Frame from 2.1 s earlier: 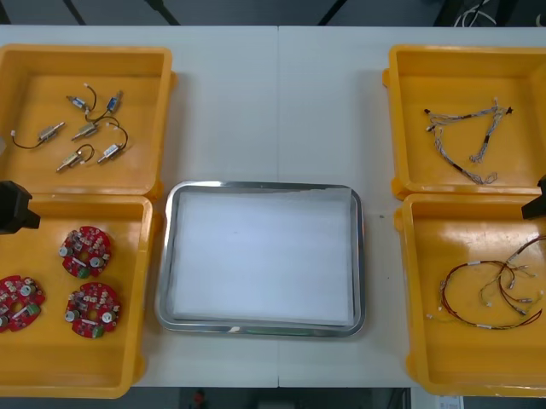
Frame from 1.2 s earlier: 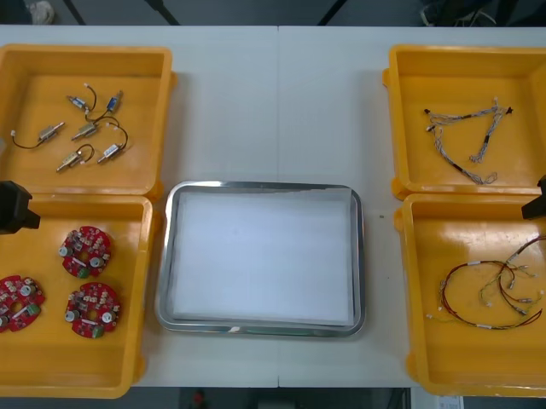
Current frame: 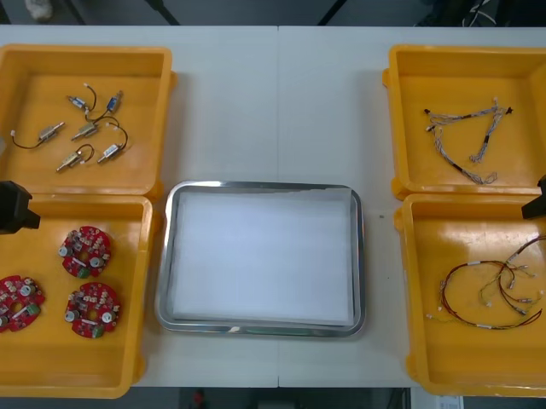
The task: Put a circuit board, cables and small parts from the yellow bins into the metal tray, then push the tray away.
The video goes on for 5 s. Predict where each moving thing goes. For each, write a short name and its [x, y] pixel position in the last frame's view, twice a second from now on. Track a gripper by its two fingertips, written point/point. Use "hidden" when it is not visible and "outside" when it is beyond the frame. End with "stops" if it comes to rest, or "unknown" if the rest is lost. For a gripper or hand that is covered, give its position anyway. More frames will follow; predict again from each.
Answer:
left gripper: [39, 218]/[38, 227] [39, 218]/[38, 227] [39, 218]/[38, 227] [39, 218]/[38, 227] [39, 218]/[38, 227] [41, 221]/[39, 229] [41, 229]/[39, 238] [40, 240]/[37, 249] [37, 256]/[35, 264] [34, 269]/[31, 277] [29, 275]/[26, 284]
right gripper: [522, 209]/[524, 217] [522, 209]/[524, 217] [522, 209]/[524, 217] [522, 209]/[524, 217] [522, 209]/[524, 217] [522, 209]/[524, 217] [525, 212]/[527, 220] [530, 216]/[533, 223] [522, 220]/[539, 239] [514, 225]/[538, 253] [503, 230]/[525, 257]

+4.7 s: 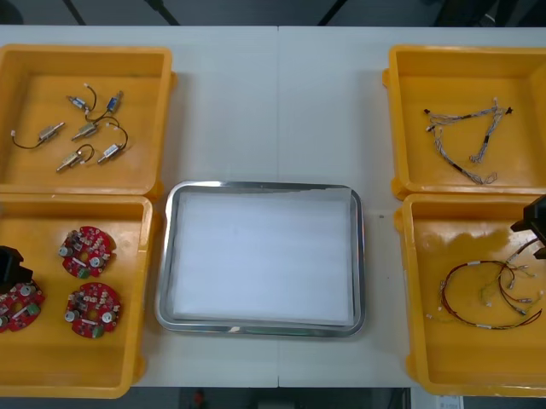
red and black cable: [524, 268] [524, 268] [523, 268] [522, 268] [523, 264] [527, 256] [531, 248] [544, 234] [542, 222] [520, 218] [498, 214]
left gripper: [32, 273]/[30, 281] [26, 277]/[23, 285] [31, 277]/[24, 290] [35, 281]/[25, 297] [39, 286]/[26, 303] [41, 288]/[26, 306] [44, 291]/[26, 308] [43, 290]/[26, 308] [45, 289]/[26, 307] [45, 288]/[25, 305] [45, 287]/[24, 302]
right gripper: [512, 228]/[535, 256] [497, 232]/[519, 258] [491, 239]/[513, 263] [489, 246]/[508, 265] [495, 249]/[509, 262] [509, 247]/[518, 255] [523, 245]/[527, 249] outside [544, 233]/[544, 238] [526, 229]/[528, 234] [505, 225]/[509, 230]

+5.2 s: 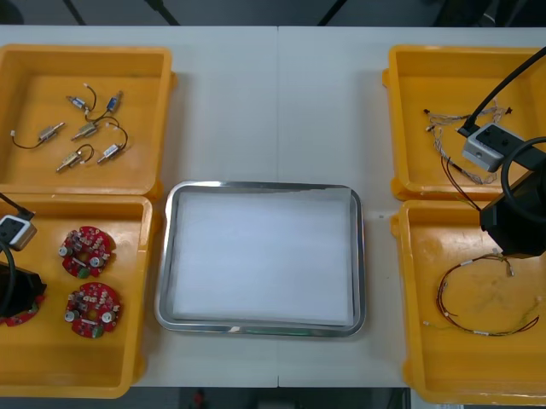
round red circuit board: [18, 299] [18, 299] [18, 299] [18, 299] [15, 301] [13, 299] [10, 297] [6, 289] [13, 274] [43, 268] [72, 262]
left gripper: [45, 286]/[24, 302] [46, 286]/[24, 302] [48, 284]/[24, 302] [49, 286]/[24, 302] [45, 291]/[21, 302] [41, 291]/[19, 301] [35, 292]/[16, 300] [28, 282]/[10, 292] [32, 264]/[13, 275] [64, 256]/[45, 266] [96, 247]/[76, 258]

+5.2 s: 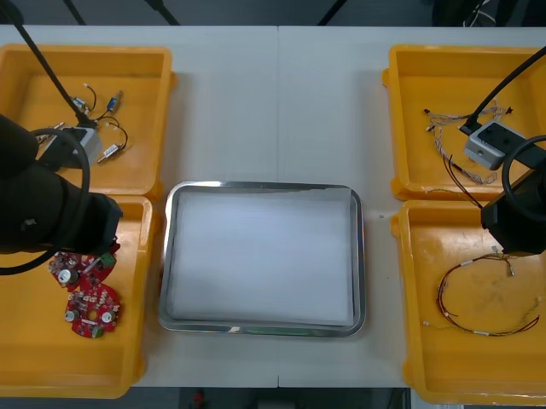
round red circuit board: [84, 259] [145, 264] [181, 271] [197, 276] [201, 279] stops
red and black cable: [491, 210] [491, 210] [491, 210] [491, 210] [491, 210] [491, 210] [484, 213] [472, 216] [461, 220] [410, 237] [349, 257]
left gripper: [108, 244]/[89, 255] [166, 247]/[149, 259] [201, 255]/[185, 267] [217, 261]/[202, 273] [221, 264]/[206, 276] [227, 262]/[207, 279] [210, 240]/[186, 257] [175, 207]/[151, 221] [140, 174]/[116, 184] [104, 151]/[83, 158] [67, 129]/[51, 135]
right gripper: [499, 220]/[503, 225] [499, 220]/[503, 225] [499, 220]/[503, 225] [499, 220]/[503, 225] [499, 220]/[503, 225] [499, 220]/[503, 225] [492, 222]/[496, 227] [481, 226]/[484, 231] [469, 229]/[472, 235] [417, 246]/[419, 252] [356, 265]/[356, 272]

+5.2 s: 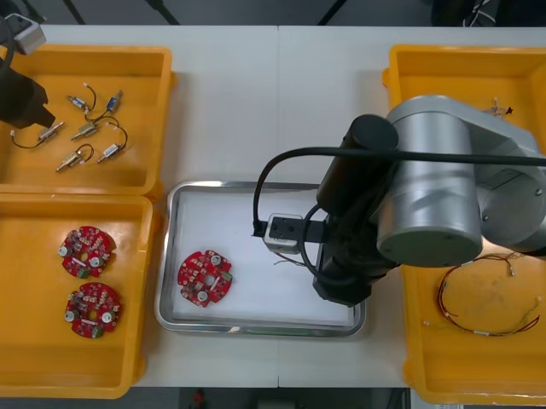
red and black cable: [324, 265] [309, 277] [301, 283] [298, 285] stops
small metal part with black lead: [42, 135] [42, 135] [42, 135] [42, 135] [42, 135] [42, 135] [42, 137] [42, 138] [49, 124] [61, 113] [79, 121]
left gripper: [52, 120]/[38, 125] [40, 117]/[23, 125] [41, 119]/[24, 131] [50, 125]/[37, 140] [55, 128]/[47, 146] [53, 128]/[52, 146] [51, 130]/[52, 144] [48, 133]/[51, 143] [55, 118]/[59, 125] [68, 106]/[73, 112] [85, 113]/[90, 119]
right gripper: [331, 273]/[331, 279] [315, 287]/[315, 293] [307, 291]/[307, 303] [305, 289]/[304, 309] [311, 277]/[306, 301] [328, 251]/[315, 273] [379, 208]/[378, 227] [436, 162]/[449, 177] [472, 139]/[502, 145] [484, 117]/[521, 119] [499, 113]/[534, 120]

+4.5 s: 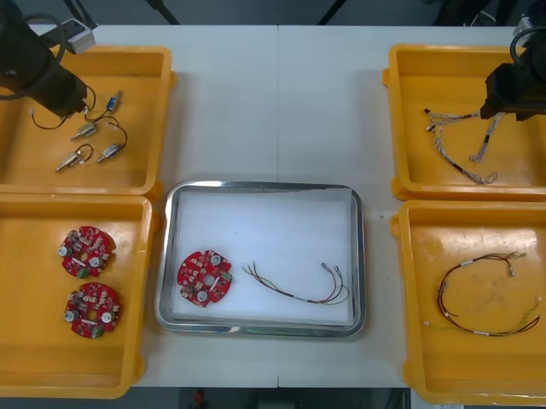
small metal part with black lead: [62, 112] [80, 121] [114, 147] [136, 168] [178, 201] [209, 221] [207, 224] stops
grey twisted cable: [491, 131] [491, 131] [491, 131] [491, 131] [490, 131] [489, 130] [502, 115] [514, 102] [500, 113] [484, 119] [473, 126]
left gripper: [69, 106]/[74, 112] [86, 114]/[91, 119] [115, 143]/[124, 144] [136, 168]/[144, 168] [177, 197]/[186, 197] [207, 217]/[216, 217] [203, 221]/[214, 221] [198, 222]/[213, 222] [177, 195]/[206, 187] [129, 150]/[164, 129] [48, 103]/[81, 76]
right gripper: [485, 115]/[521, 118] [500, 113]/[535, 120] [493, 118]/[524, 129] [479, 133]/[507, 145] [472, 137]/[497, 149] [482, 140]/[488, 143] [501, 119]/[508, 120] [519, 100]/[526, 100] [507, 111]/[514, 109] [493, 118]/[499, 115] [483, 126]/[489, 123]

